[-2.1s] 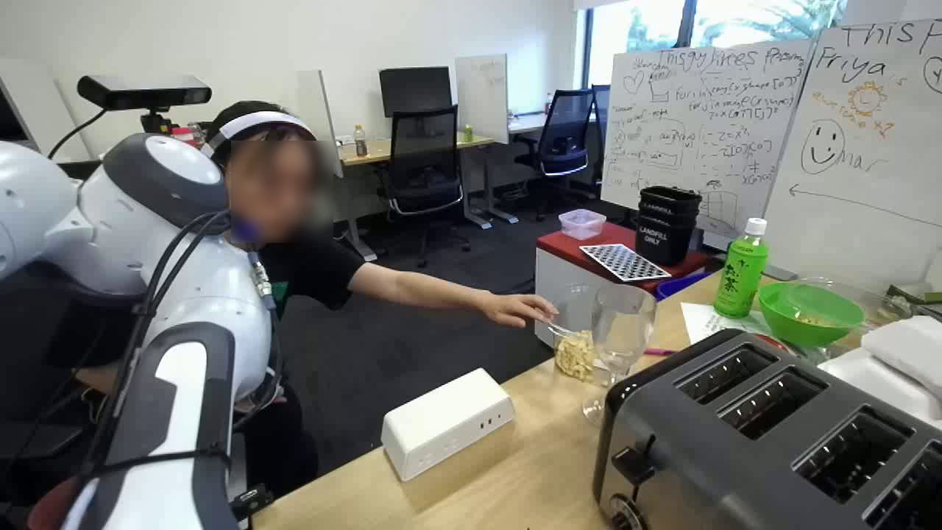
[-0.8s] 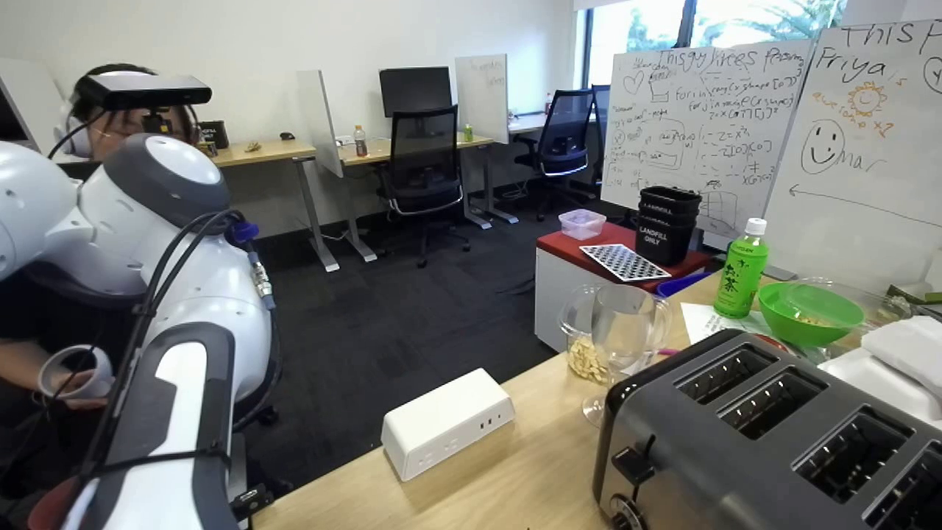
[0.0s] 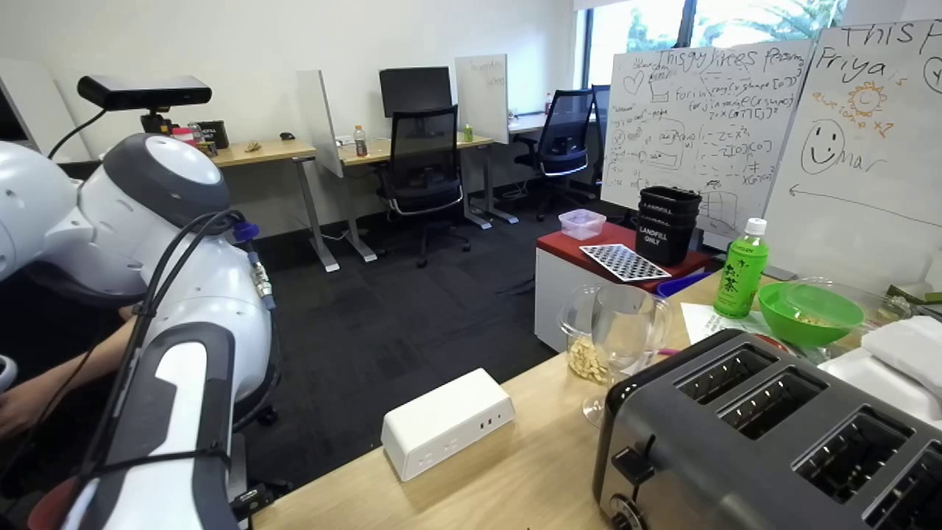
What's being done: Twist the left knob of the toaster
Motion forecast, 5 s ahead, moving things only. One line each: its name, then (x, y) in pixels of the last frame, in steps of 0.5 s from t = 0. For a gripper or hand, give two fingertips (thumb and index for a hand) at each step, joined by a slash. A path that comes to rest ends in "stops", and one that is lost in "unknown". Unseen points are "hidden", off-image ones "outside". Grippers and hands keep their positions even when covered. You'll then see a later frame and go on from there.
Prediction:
white VR controller: (4, 374) (75, 398) (47, 403) (49, 366) (87, 335) hidden hidden hidden hidden hidden hidden
hand on the left: (4, 386)/(0, 406) (87, 417)/(75, 440) (56, 420)/(44, 446) (56, 388)/(83, 395) (84, 346)/(118, 349) outside outside outside outside outside outside
hand on the right: (18, 396)/(0, 423) outside outside (69, 368)/(53, 402) outside outside outside outside outside outside outside

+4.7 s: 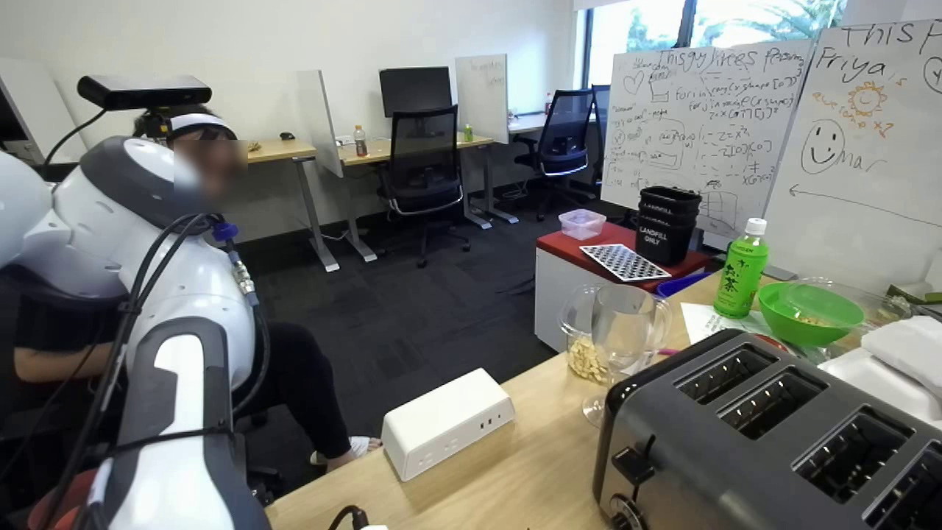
gripper: outside outside outside outside (570, 521)/outside (613, 529)/outside outside outside stops

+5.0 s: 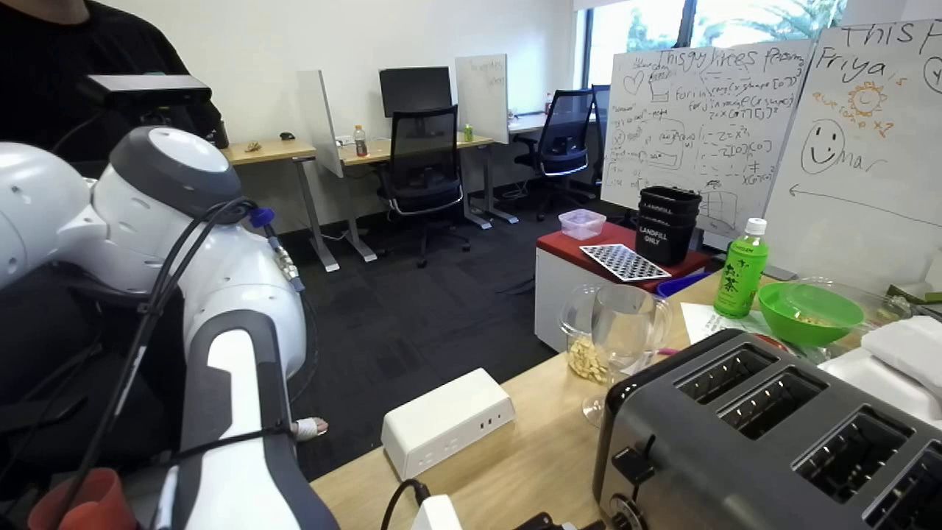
white VR controller: hidden hidden hidden hidden hidden hidden hidden hidden (260, 199) (281, 204) (296, 207)
hand on the left: outside outside outside outside outside outside outside outside (260, 203)/(293, 218) (280, 207)/(308, 222) (295, 208)/(320, 224)
gripper: outside outside outside outside outside outside outside outside (556, 495)/outside (546, 454)/(610, 515) (566, 466)/outside

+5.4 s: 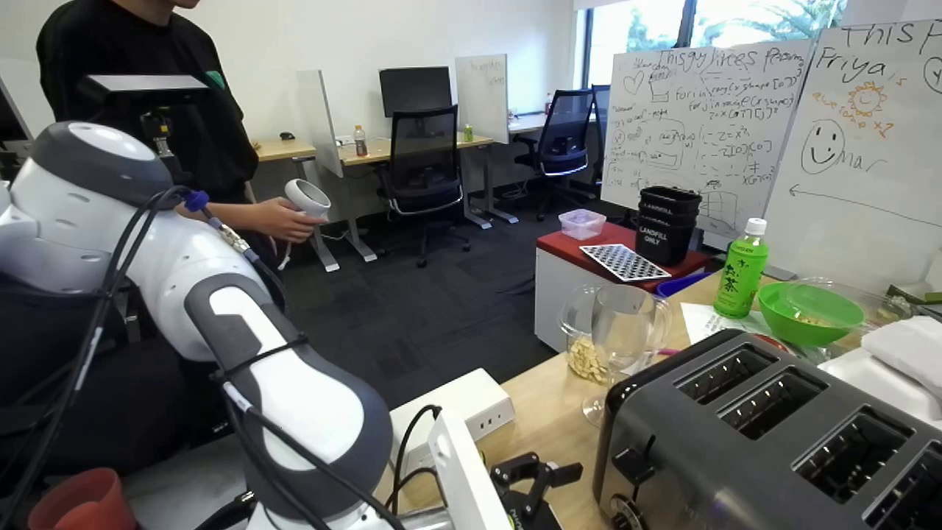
white VR controller: (303, 205) (309, 210) (285, 207) (278, 202) (282, 203) (284, 203) (285, 204) (282, 209) (274, 214) (268, 217) (263, 218)
hand on the left: (302, 206)/(325, 221) (306, 212)/(331, 228) (282, 209)/(307, 227) (275, 204)/(303, 221) (279, 204)/(307, 221) (282, 205)/(309, 222) (284, 207)/(310, 223) (283, 213)/(308, 230) (278, 220)/(304, 235) (273, 220)/(296, 238) (269, 219)/(289, 239)
gripper: (579, 479)/outside (582, 464)/(630, 529) (602, 484)/(634, 526) (612, 521)/outside (613, 517)/outside (615, 515)/outside (617, 515)/outside (616, 513)/outside (617, 513)/outside stops

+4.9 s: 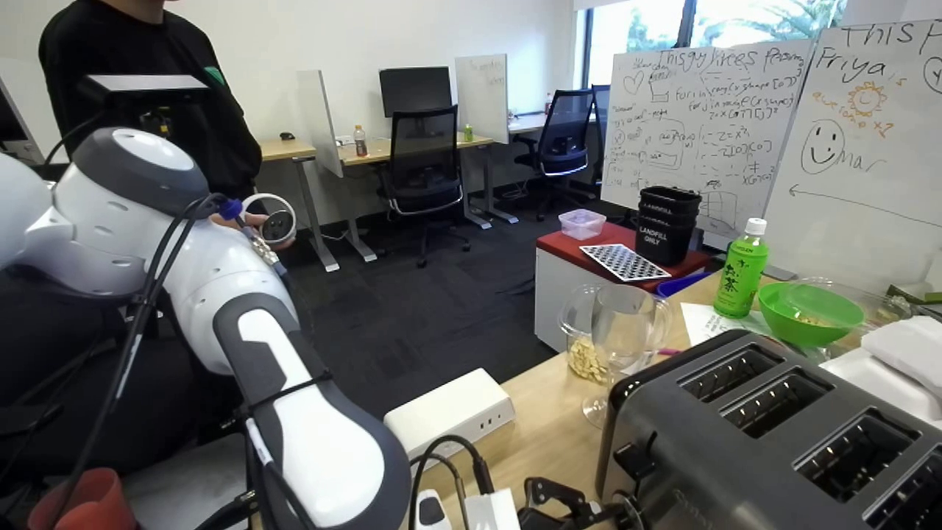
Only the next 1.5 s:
white VR controller: (263, 219) (261, 212) (252, 208) (222, 202)
hand on the left: (269, 219)/(287, 240) (267, 213)/(298, 236) (253, 211)/(283, 239) (221, 208)/(245, 231)
gripper: (615, 515)/outside (610, 514)/outside (602, 494)/outside outside

